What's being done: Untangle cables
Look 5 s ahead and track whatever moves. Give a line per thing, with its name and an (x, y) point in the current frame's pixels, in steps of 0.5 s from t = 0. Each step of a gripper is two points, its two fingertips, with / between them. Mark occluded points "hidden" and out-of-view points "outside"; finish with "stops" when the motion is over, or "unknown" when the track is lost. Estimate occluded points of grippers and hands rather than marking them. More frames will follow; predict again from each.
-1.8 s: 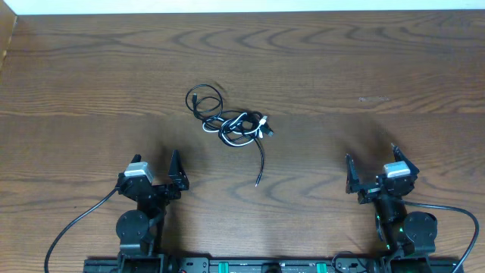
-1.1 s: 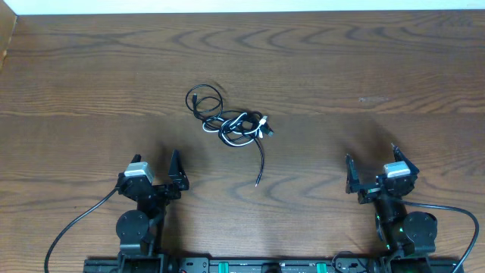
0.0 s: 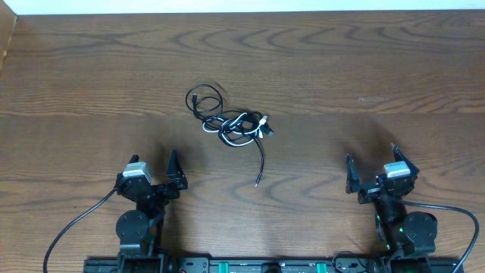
robot's left gripper: (138, 156)/(173, 151) (138, 156)/(173, 151) (138, 156)/(174, 152) (141, 158)/(175, 153) (148, 143)/(184, 142) (152, 139)/(188, 136) (175, 133)/(209, 131) (181, 133)/(214, 130) (188, 130)/(220, 127) (203, 135)/(234, 134) (206, 132)/(236, 128)

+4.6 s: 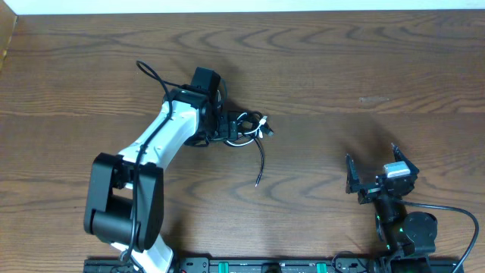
black cables: (228, 122) (235, 119) (239, 117) (242, 115) (241, 111) (246, 111) (268, 112) (282, 119) (290, 133) (293, 138) (286, 137)
white cable: (235, 129) (239, 124) (243, 122) (246, 120) (243, 114) (253, 109) (277, 116) (289, 125) (297, 137) (299, 138) (283, 128)
robot's left gripper: (204, 137)/(234, 134) (207, 133)/(236, 129) (221, 129)/(248, 127) (226, 130)/(240, 129) (234, 129)/(235, 129) (230, 97)/(231, 98) (270, 111)/(270, 112) (281, 120)/(281, 122) (291, 135)/(292, 137) (297, 142)/(297, 143) (274, 91)/(275, 92)
robot's right gripper: (348, 157)/(390, 148) (348, 157)/(390, 148) (348, 157)/(390, 148) (348, 157)/(390, 148) (348, 157)/(390, 148) (348, 157)/(390, 148) (342, 158)/(383, 143) (317, 167)/(345, 131) (311, 167)/(323, 141) (318, 151)/(318, 151) (313, 165)/(313, 165)

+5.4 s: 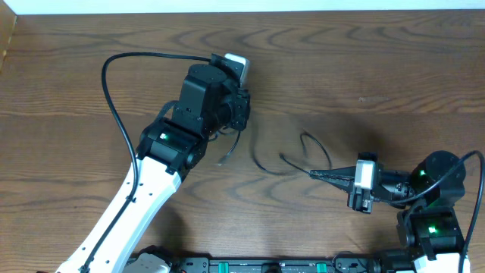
black cables: (256, 134) (283, 142) (297, 143) (291, 145) (284, 149) (276, 158) (274, 158) (274, 158) (274, 158) (276, 148) (278, 135)
white cable: (231, 112) (279, 122) (294, 128) (284, 130) (273, 138) (260, 162) (260, 162) (260, 163) (260, 163) (264, 148) (269, 130)
robot's left gripper: (245, 90)/(247, 90) (279, 103)/(280, 104) (301, 111)/(301, 113) (302, 110)/(302, 112) (272, 106)/(273, 107) (274, 131)/(282, 138) (220, 120)/(239, 127) (216, 132)/(235, 139) (218, 140)/(233, 146) (230, 142)/(231, 143) (250, 99)/(251, 100)
robot's right gripper: (311, 175)/(311, 175) (315, 155)/(327, 137) (320, 146)/(341, 131) (317, 140)/(337, 128) (318, 139)/(337, 128) (319, 138)/(338, 128) (318, 139)/(339, 128) (318, 139)/(341, 128) (318, 139)/(342, 128) (319, 139)/(341, 129) (301, 154)/(311, 125)

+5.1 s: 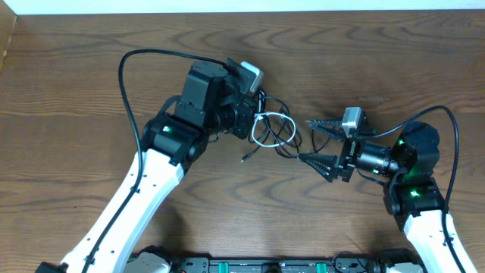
black cables: (279, 133) (294, 141) (304, 147) (302, 145) (290, 134) (281, 131) (277, 134) (279, 135) (282, 135) (297, 138) (307, 143)
white cable: (271, 127) (287, 133) (297, 137) (293, 135) (279, 128) (270, 128) (271, 132) (272, 134) (274, 134) (295, 142) (300, 145)
robot's left gripper: (256, 100)/(257, 101) (291, 112)/(291, 113) (316, 129)/(316, 130) (308, 115)/(309, 116) (252, 85)/(253, 85) (225, 91)/(226, 92) (206, 99)/(208, 99) (209, 108)/(211, 108) (207, 115)/(212, 115) (201, 117)/(215, 118) (199, 118)/(217, 120)
robot's right gripper: (300, 155)/(309, 127) (298, 155)/(307, 128) (300, 146)/(303, 134) (301, 147)/(301, 147) (304, 150)/(304, 150) (321, 139)/(321, 139) (325, 137)/(325, 137) (326, 138)/(326, 138) (326, 137)/(326, 137) (327, 137)/(327, 137) (322, 140)/(333, 133)

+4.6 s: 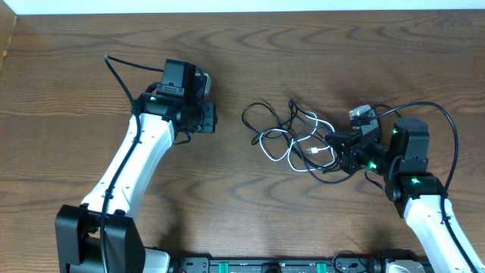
black cables: (300, 139) (308, 144) stops
robot's left gripper: (200, 118)/(215, 119) (198, 120)/(217, 121) (191, 126)/(225, 128) stops
robot's right gripper: (327, 137)/(327, 137) (318, 142)/(337, 131) (315, 144)/(340, 130) (315, 144)/(340, 130) (315, 145)/(340, 132) (315, 147)/(341, 134) (316, 147)/(342, 135) stops

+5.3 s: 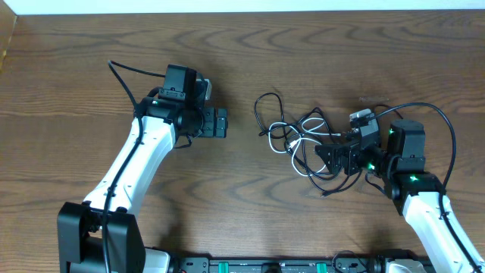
black cables: (308, 146) (308, 146) (308, 146) (305, 144) (290, 138) (265, 141) (257, 135) (248, 129) (250, 133) (268, 152) (300, 129)
white cable: (299, 142) (299, 142) (299, 142) (297, 144) (285, 153) (270, 159) (251, 158) (231, 156) (226, 162) (243, 178) (292, 167)
robot's left gripper: (192, 122)/(226, 124) (236, 131)/(263, 149) (258, 116)/(276, 147) (270, 137)/(271, 138) (261, 88)/(262, 89) (192, 32)/(194, 33) (134, 11)/(136, 11) (187, 7)/(190, 7) (248, 34)/(250, 36) (319, 96)/(320, 99) (328, 108)/(329, 111)
robot's right gripper: (317, 147)/(344, 137) (317, 147)/(344, 136) (317, 147)/(344, 136) (317, 147)/(344, 136) (317, 147)/(344, 136) (317, 147)/(344, 136) (315, 143)/(341, 132) (279, 140)/(299, 118) (247, 151)/(270, 123) (244, 144)/(268, 120) (308, 114)/(344, 118)

